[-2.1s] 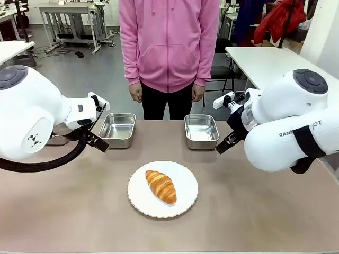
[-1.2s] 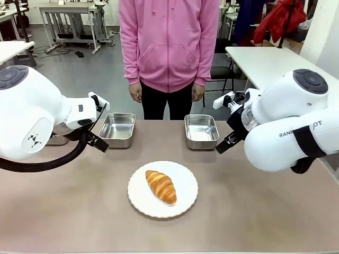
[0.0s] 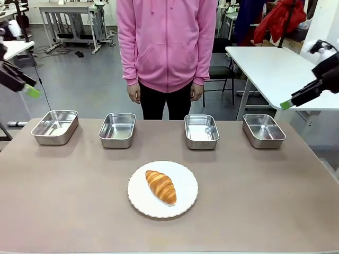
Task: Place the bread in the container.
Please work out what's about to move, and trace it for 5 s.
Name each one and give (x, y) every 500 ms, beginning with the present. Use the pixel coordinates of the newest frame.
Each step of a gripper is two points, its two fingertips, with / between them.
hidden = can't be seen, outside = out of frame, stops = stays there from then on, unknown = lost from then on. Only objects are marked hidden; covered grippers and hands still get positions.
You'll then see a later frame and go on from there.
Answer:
robot's left gripper: (37, 99)/(36, 88) (21, 95)/(25, 84) (19, 92)/(22, 81) outside/(1, 73) outside outside stops
robot's right gripper: (294, 99)/(283, 106) (296, 101)/(287, 108) (299, 99)/(290, 106) (310, 88)/(306, 96) (315, 83)/(313, 91) stops

